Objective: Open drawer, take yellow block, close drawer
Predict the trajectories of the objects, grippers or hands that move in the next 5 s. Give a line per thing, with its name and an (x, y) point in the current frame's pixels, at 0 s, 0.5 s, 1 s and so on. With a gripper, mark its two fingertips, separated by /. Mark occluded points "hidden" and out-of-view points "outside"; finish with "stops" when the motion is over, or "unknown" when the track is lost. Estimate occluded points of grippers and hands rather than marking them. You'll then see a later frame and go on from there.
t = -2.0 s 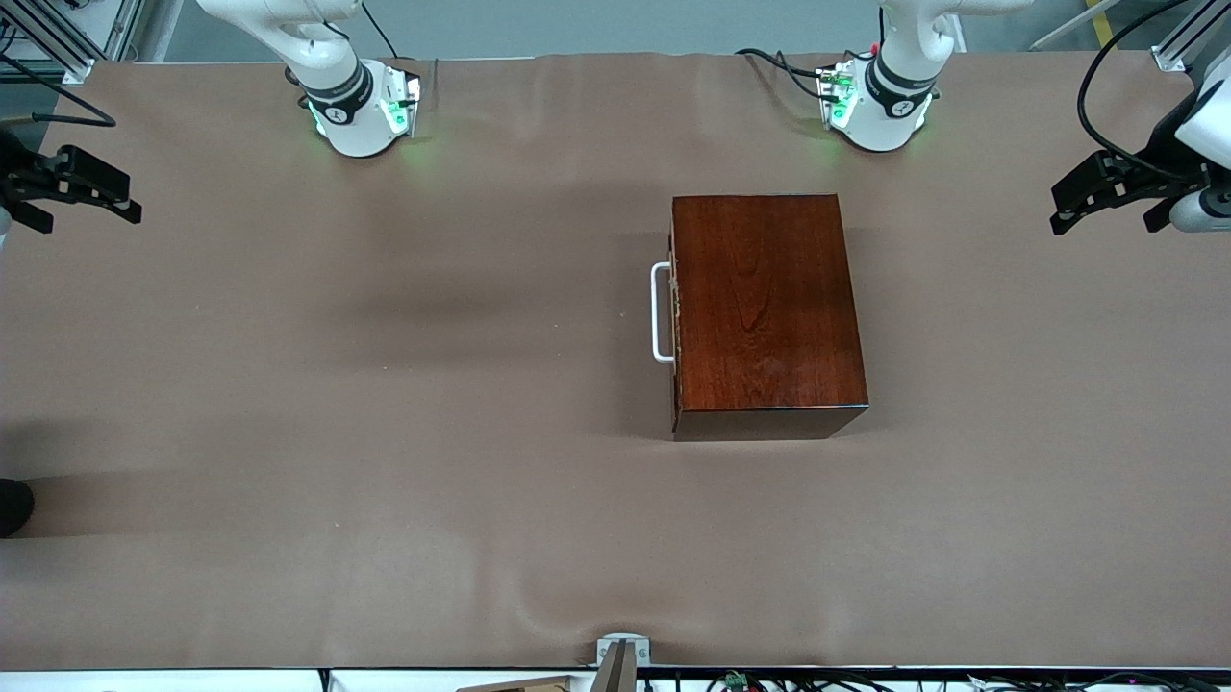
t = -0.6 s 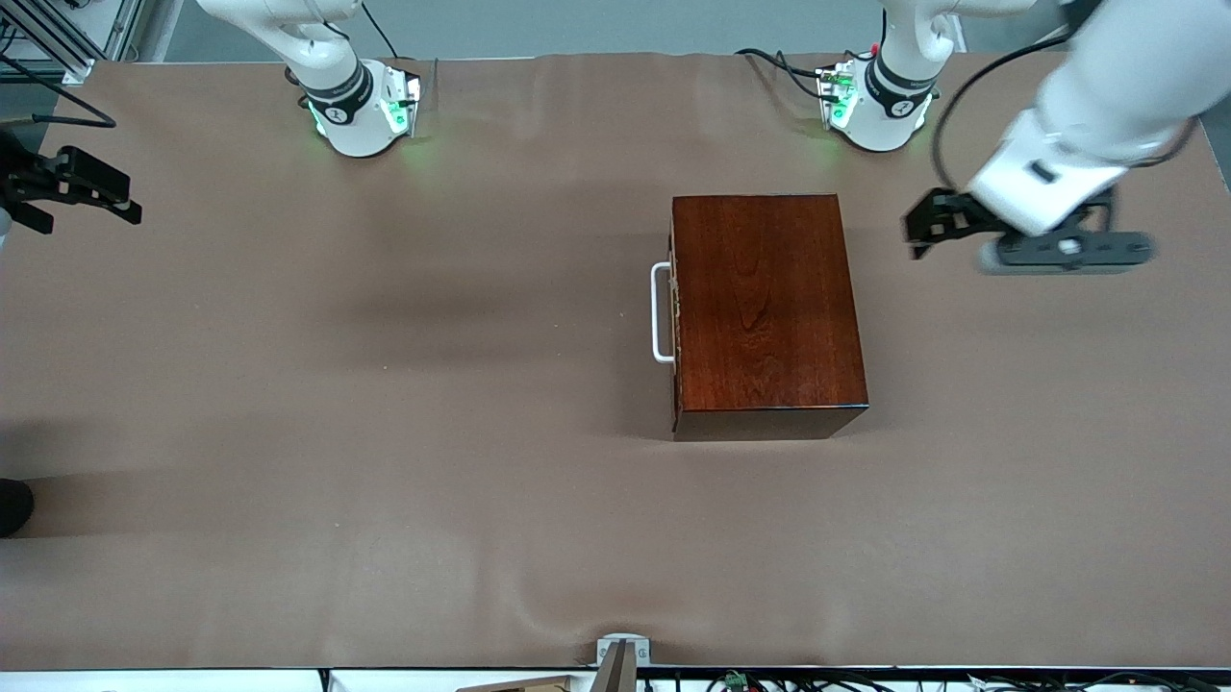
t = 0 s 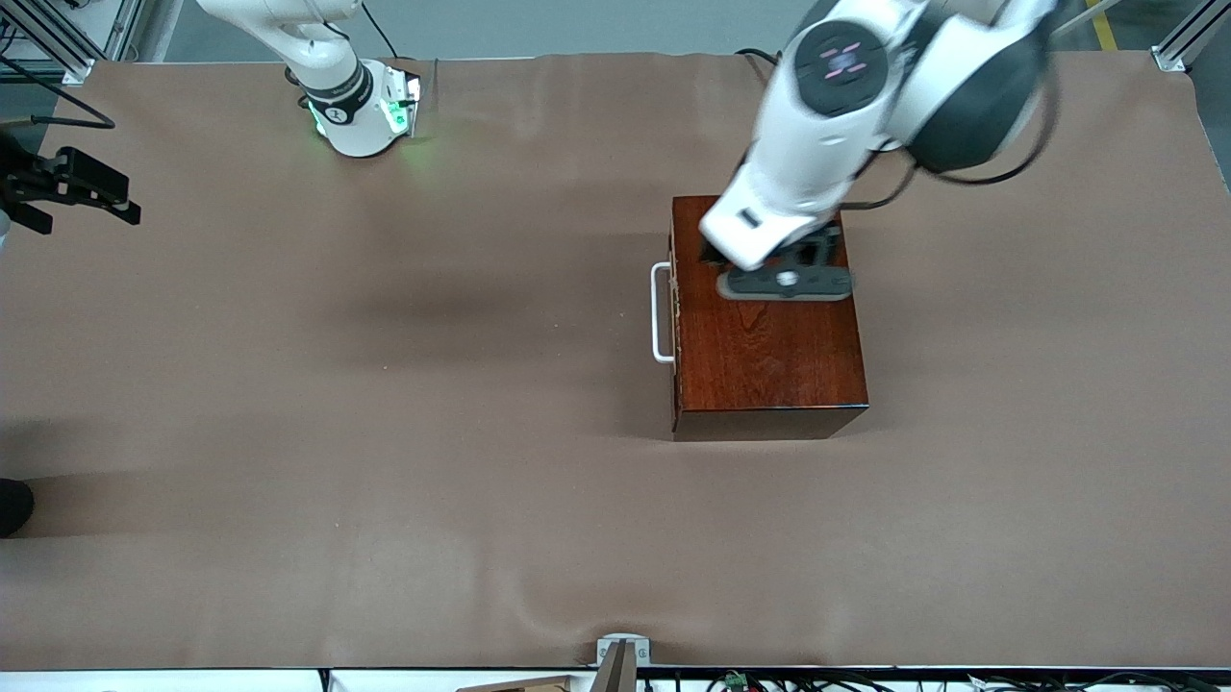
wooden drawer with white handle: (750, 313) (750, 313) (750, 313) (750, 313) (746, 313) (743, 313) (722, 313) (695, 315) (676, 315) stops
yellow block: hidden hidden hidden hidden hidden hidden (681, 286) (658, 288) (637, 288) stops
robot's left gripper: (722, 269)/(793, 270) (643, 293)/(706, 291) (596, 307)/(653, 309) (604, 307)/(656, 307) (614, 312)/(665, 305) (599, 320)/(650, 309) (573, 321)/(625, 309) (549, 321)/(601, 309) (528, 318)/(581, 308) (518, 319)/(573, 310) (536, 327)/(596, 314)
robot's right gripper: (55, 226)/(137, 217) (55, 227)/(137, 218) (56, 229)/(137, 220) (60, 233)/(140, 225) (67, 241)/(146, 233) (75, 256)/(153, 247) (85, 268)/(161, 261) (121, 261)/(187, 270) (137, 263)/(198, 278) (153, 257)/(210, 282) (173, 250)/(227, 281)

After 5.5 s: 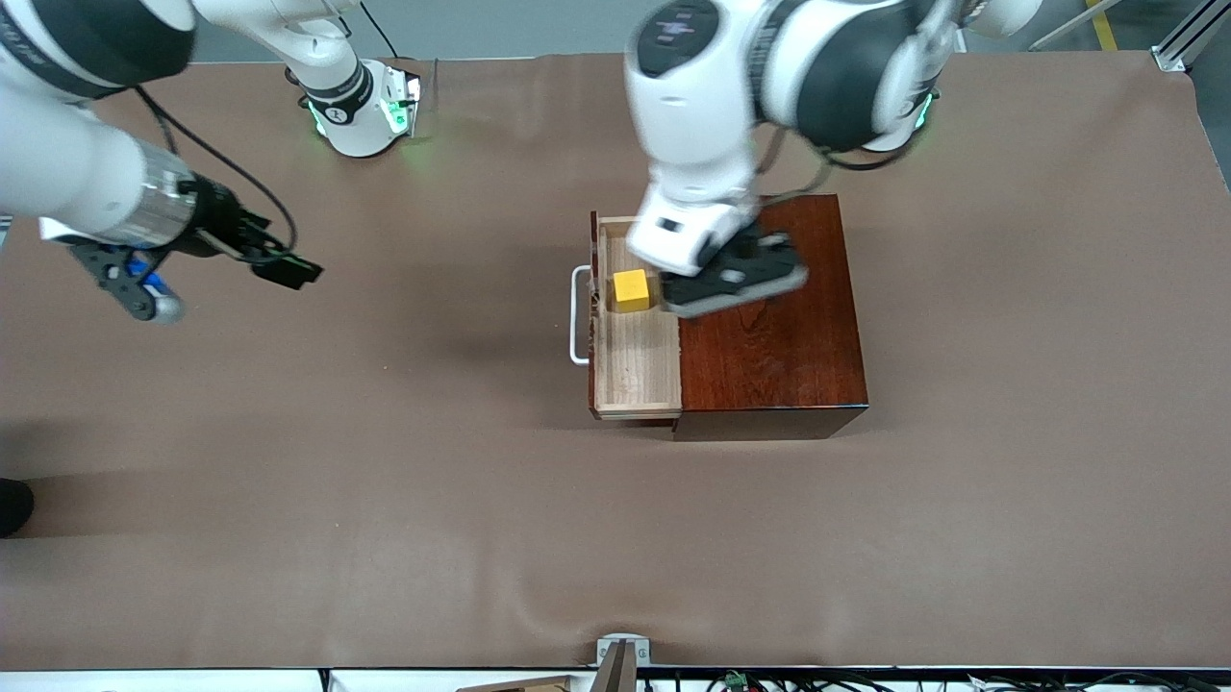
robot's left gripper: (694, 320)/(766, 301) (848, 313)/(927, 295) (1002, 285)/(1088, 276) (1064, 275)/(1158, 275) (1094, 250)/(1191, 250) (1081, 232)/(1175, 233) (1069, 225)/(1163, 227) stops
robot's right gripper: (267, 228)/(316, 272) (354, 221)/(393, 275) (442, 218)/(473, 275) (503, 224)/(524, 284) (561, 233)/(575, 291) (596, 245)/(606, 300) (615, 255)/(624, 308) (623, 260)/(632, 310) (627, 275)/(634, 308) (632, 283)/(638, 312) (623, 289)/(627, 319)

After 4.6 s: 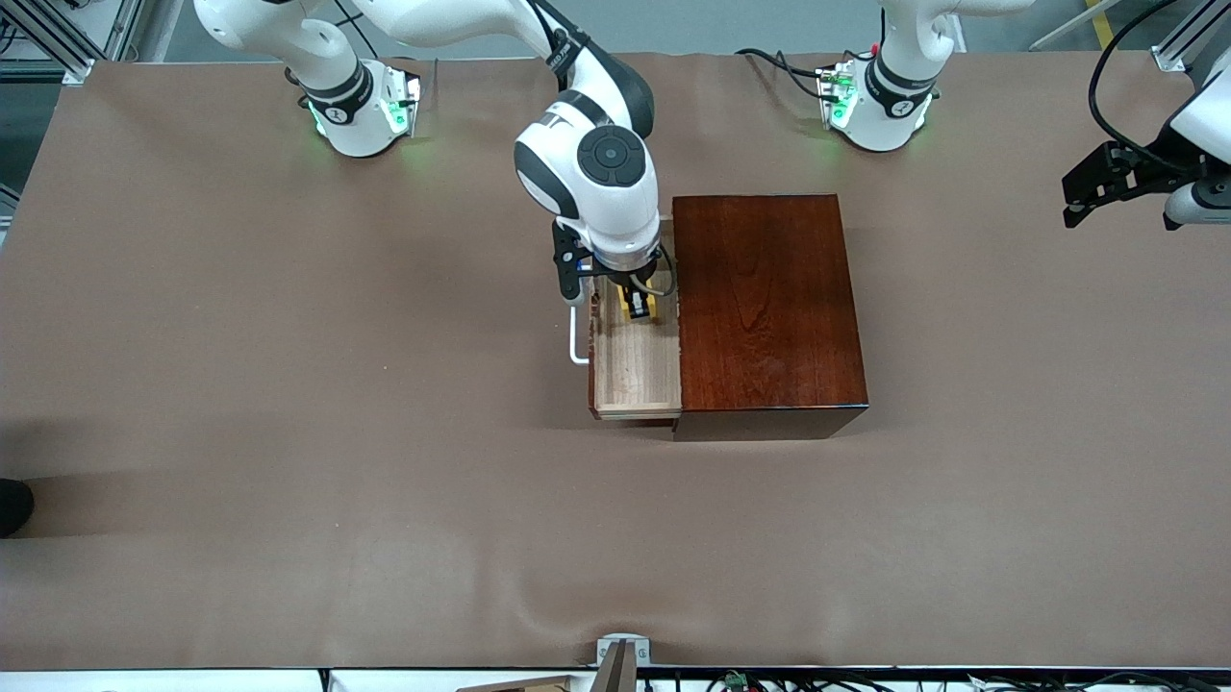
yellow block: (637, 300) (620, 303) (592, 309) (547, 315) (470, 320) (393, 325) (332, 336) (297, 352) (271, 367) stops
robot's left gripper: (1071, 221)/(1164, 223) (1071, 221)/(1164, 223) (1070, 221)/(1164, 222) (1057, 219)/(1148, 223) (1045, 219)/(1135, 224) (970, 227)/(1055, 230) (858, 249)/(937, 244) (721, 269)/(791, 252) (602, 280)/(661, 252) (550, 299)/(601, 267) (515, 316)/(557, 282)
robot's right gripper: (633, 285)/(638, 314) (618, 290)/(621, 322) (600, 293)/(605, 325) (537, 289)/(551, 322) (449, 293)/(472, 324) (373, 312)/(402, 337) (312, 331)/(346, 349) (271, 359)/(306, 370) (248, 366)/(281, 373) (247, 369)/(277, 373) (241, 371)/(269, 374)

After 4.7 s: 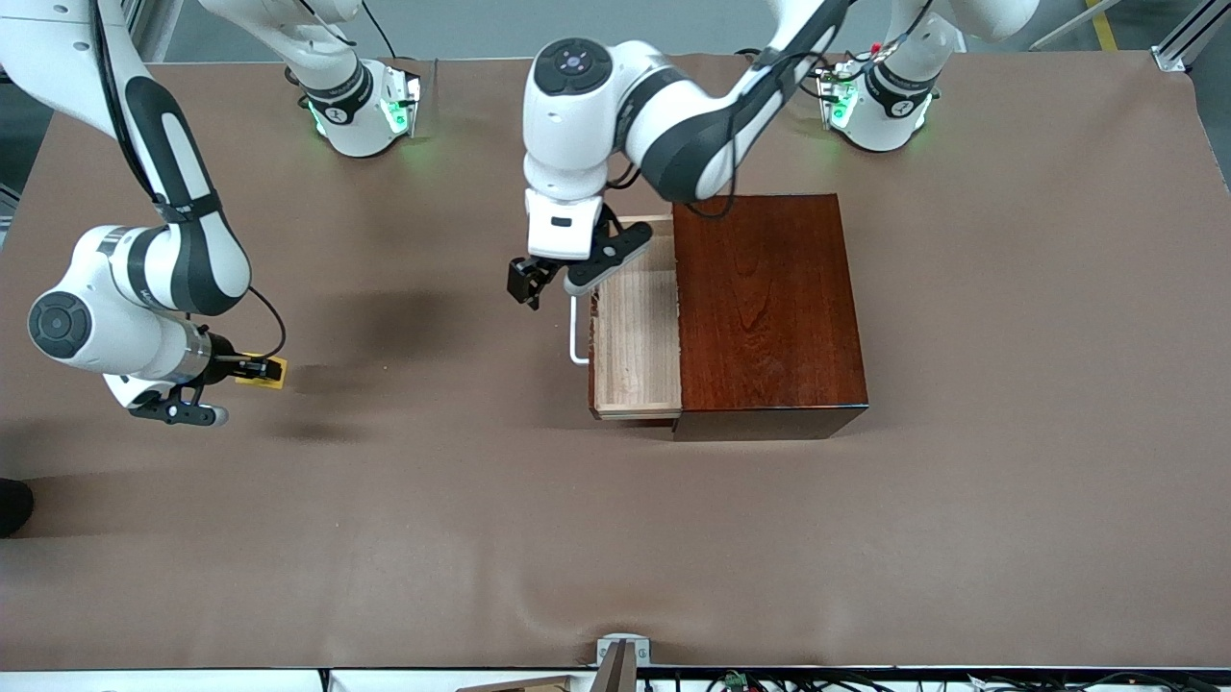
wooden drawer with white handle: (669, 315) (669, 315) (669, 315) (684, 315) (709, 315) (736, 314) (752, 313) stops
robot's left gripper: (531, 305)/(578, 272) (507, 320)/(547, 288) (509, 334)/(548, 302) (528, 338)/(565, 303) (587, 348)/(618, 306) (621, 353)/(648, 308) (612, 350)/(648, 308) (660, 329)/(721, 293) (830, 300)/(906, 273) (1008, 285)/(1093, 266) (1057, 287)/(1146, 273)
robot's right gripper: (244, 370)/(274, 373) (246, 371)/(274, 374) (254, 371)/(283, 375) (235, 370)/(283, 375) (200, 374)/(252, 379) (164, 378)/(222, 382) (136, 349)/(203, 349) (106, 323)/(180, 320) (66, 274)/(147, 271) (64, 263)/(146, 260) (62, 262)/(144, 256)

